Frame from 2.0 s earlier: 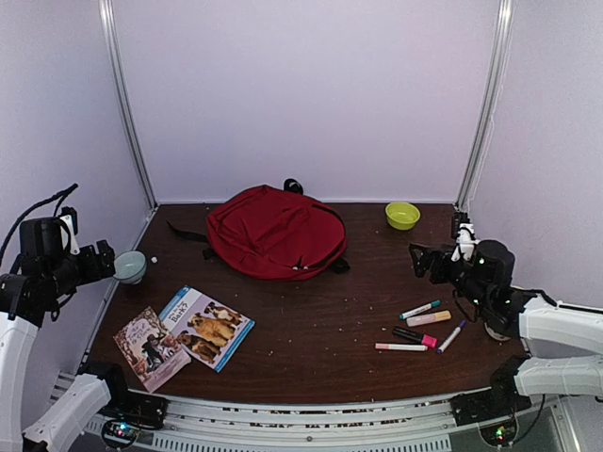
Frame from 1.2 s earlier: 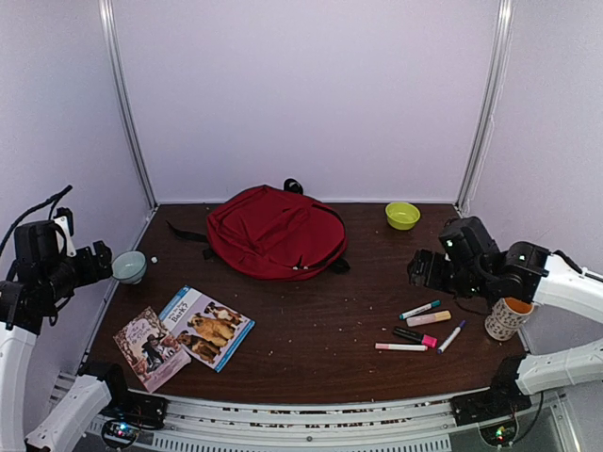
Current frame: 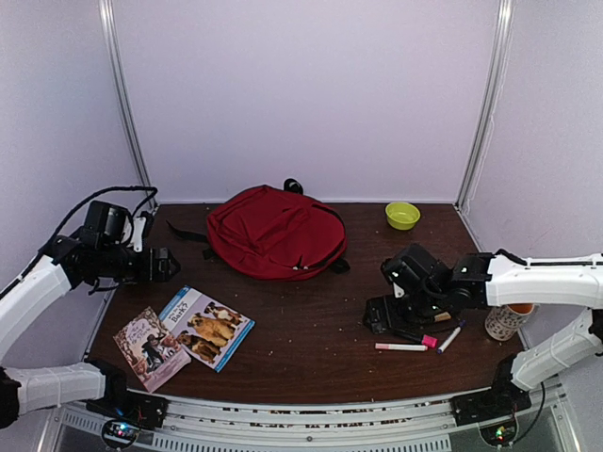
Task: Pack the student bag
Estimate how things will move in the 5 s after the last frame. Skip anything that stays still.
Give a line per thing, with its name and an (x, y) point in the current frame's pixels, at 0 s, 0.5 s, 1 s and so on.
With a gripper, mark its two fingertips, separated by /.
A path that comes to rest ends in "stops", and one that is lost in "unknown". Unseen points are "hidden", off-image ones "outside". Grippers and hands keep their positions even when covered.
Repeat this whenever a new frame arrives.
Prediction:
blue-edged dog book: (206, 328) (206, 328) (206, 328) (206, 328) (211, 333) (224, 347) (235, 360) (240, 365) (241, 365) (249, 364) (256, 354)
pink storybook: (152, 348) (152, 348) (152, 348) (152, 348) (155, 349) (161, 351) (166, 352) (168, 352) (169, 352) (178, 350) (183, 348)
robot's left gripper: (148, 269)/(178, 267) (156, 302)/(188, 298) (162, 308)/(194, 304) (162, 306)/(193, 298) (169, 302)/(198, 293) (203, 308)/(233, 300) (216, 314)/(250, 311) (181, 336)/(215, 333) (186, 363)/(221, 362) (203, 364)/(235, 361) (222, 359)/(251, 354)
robot's right gripper: (364, 322)/(401, 316) (329, 327)/(366, 318) (328, 327)/(365, 319) (331, 327)/(367, 320) (332, 328)/(368, 320) (338, 331)/(374, 323) (334, 332)/(368, 324) (303, 339)/(337, 331) (275, 354)/(306, 348) (262, 364)/(292, 362) (252, 364)/(278, 368)

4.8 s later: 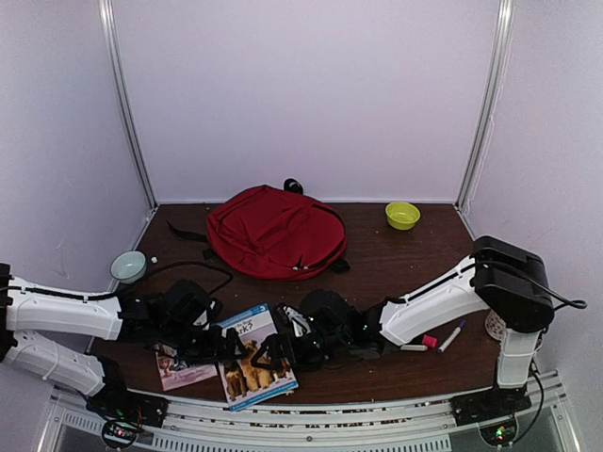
blue-edged dog book: (255, 356) (256, 351) (260, 343) (284, 329) (311, 319) (318, 330) (317, 323) (304, 251) (311, 210) (316, 195) (318, 208)
robot's left gripper: (217, 360)/(247, 356) (226, 357)/(254, 352) (222, 359)/(250, 355) (218, 337)/(245, 339) (241, 303)/(258, 317) (286, 288)/(289, 302) (291, 294)/(291, 295) (274, 222)/(274, 222) (268, 178)/(268, 178) (265, 160)/(265, 159) (259, 172)/(259, 170)
robot's right gripper: (252, 364)/(280, 366) (260, 367)/(274, 369) (269, 365)/(271, 366) (293, 353)/(295, 352) (336, 344)/(337, 343) (344, 363)/(345, 361) (348, 357)/(351, 345) (378, 278)/(401, 271) (355, 259)/(371, 264) (364, 221)/(361, 225) (364, 219)/(364, 219)

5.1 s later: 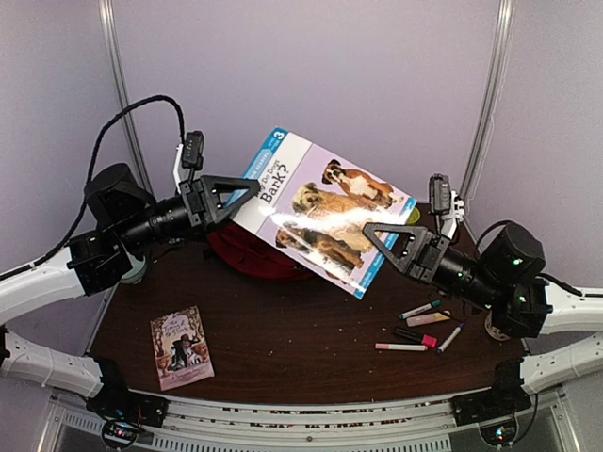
blue-edged dog book: (318, 212) (402, 225) (432, 249) (424, 269) (359, 317) (327, 343) (329, 355) stops
red backpack: (276, 234) (276, 234) (276, 234) (276, 234) (276, 234) (276, 234) (277, 235) (276, 255) (274, 258) stops
robot's left gripper: (257, 189)/(258, 184) (268, 220)/(292, 222) (312, 227)/(338, 240) (310, 252)/(330, 267) (274, 241)/(297, 258) (287, 259)/(301, 275) (297, 273)/(297, 273) (282, 290)/(282, 290) (287, 292)/(288, 292) stops
robot's right gripper: (366, 226)/(366, 227) (423, 235)/(423, 235) (446, 258)/(447, 258) (445, 271)/(447, 272) (385, 313)/(386, 313) (355, 345)/(361, 345) (375, 361)/(392, 359) (378, 337)/(396, 330) (330, 315)/(346, 304) (300, 283)/(319, 283) (302, 275)/(319, 281)

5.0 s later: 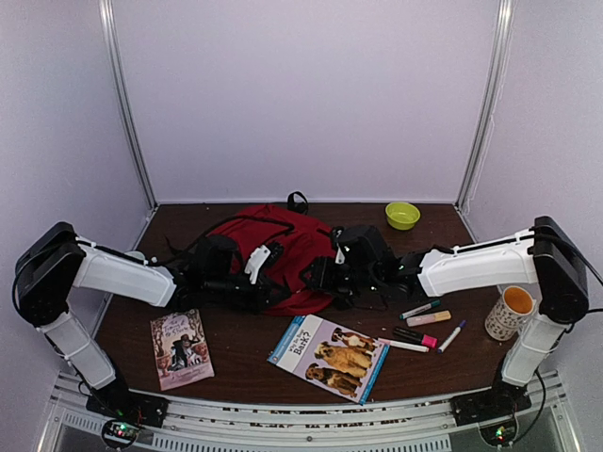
blue-edged dog book: (329, 357) (329, 357) (329, 357) (329, 357) (329, 357) (326, 363) (325, 366) (325, 367) (324, 369) (322, 373) (321, 374)
red backpack: (273, 260) (273, 260) (272, 261) (272, 262) (273, 266) (273, 272) (272, 274) (271, 276) stops
robot's left gripper: (290, 294)/(290, 294) (290, 293)/(291, 294) (292, 295)/(292, 295) (293, 296)/(293, 296) (286, 301)/(286, 301) (268, 304)/(268, 304) (263, 298)/(273, 310) (300, 299)/(312, 318) (304, 306)/(304, 307) (287, 307)/(287, 307) (287, 304)/(289, 306)
robot's right gripper: (302, 274)/(319, 280) (303, 274)/(319, 281) (302, 281)/(313, 285) (306, 286)/(307, 286) (321, 286)/(321, 286) (336, 284)/(336, 284) (328, 285)/(329, 285) (329, 279)/(330, 279) (345, 276)/(346, 276) (356, 255)/(357, 255) (355, 250)/(357, 250)

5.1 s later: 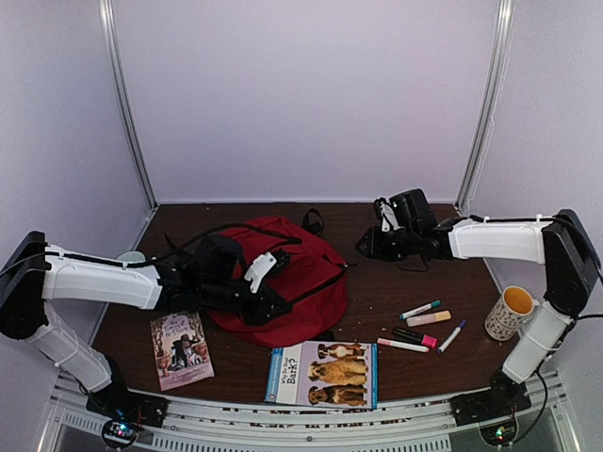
blue-edged dog book: (321, 374) (321, 374) (321, 374) (321, 374) (321, 374) (334, 376) (354, 362) (380, 343) (413, 321) (422, 313) (424, 311)
robot's left gripper: (285, 302)/(290, 309) (275, 298)/(288, 315) (268, 340)/(276, 361) (274, 376)/(283, 394) (264, 367)/(284, 385) (282, 372)/(299, 384) (280, 372)/(295, 384) (279, 324)/(296, 340) (284, 273)/(300, 286) (313, 282)/(323, 292) (314, 281)/(319, 286)
robot's right gripper: (357, 246)/(366, 248) (372, 254)/(401, 257) (373, 321)/(398, 318) (354, 351)/(380, 348) (352, 353)/(375, 359) (347, 359)/(359, 368) (347, 361)/(356, 365) (388, 333)/(399, 335) (424, 306)/(437, 308) (429, 301)/(443, 304) (432, 300)/(445, 303)

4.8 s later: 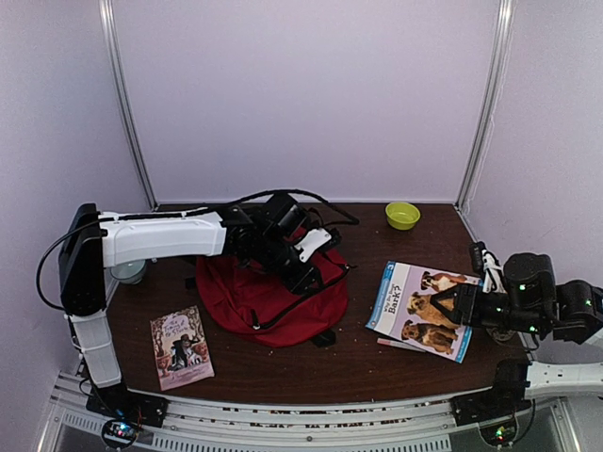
blue-edged dog book: (424, 311) (424, 312) (422, 309) (415, 307) (387, 298) (364, 309) (344, 303) (324, 291) (296, 283) (286, 281) (301, 292)
red backpack: (271, 281) (271, 281) (271, 281) (271, 281) (272, 282) (274, 283) (277, 285) (280, 286) (282, 287) (285, 290) (287, 294)
robot's left gripper: (315, 282)/(321, 289) (313, 279)/(319, 287) (310, 281)/(318, 290) (313, 288)/(313, 288) (312, 272)/(312, 272) (319, 257)/(320, 257) (327, 259)/(327, 259) (334, 261)/(335, 261) (335, 256)/(335, 256) (330, 250)/(331, 250) (321, 248)/(321, 248)
robot's right gripper: (432, 299)/(445, 302) (432, 300)/(445, 303) (429, 299)/(443, 302) (426, 298)/(439, 301) (408, 276)/(416, 286) (384, 294)/(391, 306) (369, 294)/(378, 307) (347, 282)/(356, 295) (313, 259)/(320, 272) (303, 258)/(318, 277) (325, 264)/(348, 281)

